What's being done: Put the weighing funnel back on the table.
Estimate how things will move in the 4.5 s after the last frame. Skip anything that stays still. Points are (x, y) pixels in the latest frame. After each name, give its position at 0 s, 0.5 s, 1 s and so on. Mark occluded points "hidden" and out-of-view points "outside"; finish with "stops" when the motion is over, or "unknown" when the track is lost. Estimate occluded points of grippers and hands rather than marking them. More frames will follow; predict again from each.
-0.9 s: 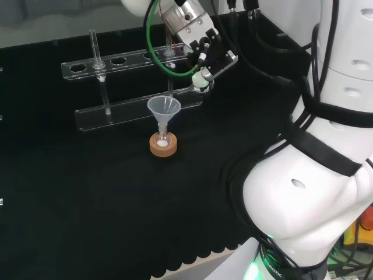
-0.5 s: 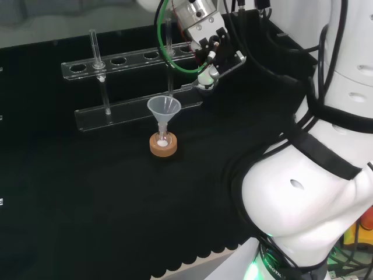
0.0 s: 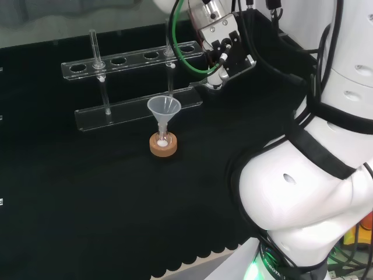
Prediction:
glass weighing funnel: (210, 85) (218, 93) (222, 103) (226, 107) (227, 111) (226, 112) (224, 113) (223, 113) stops
robot's hand: (220, 81) (227, 91) (231, 101) (235, 108) (235, 112) (234, 112) (232, 113) (228, 114) (228, 116) (225, 109)

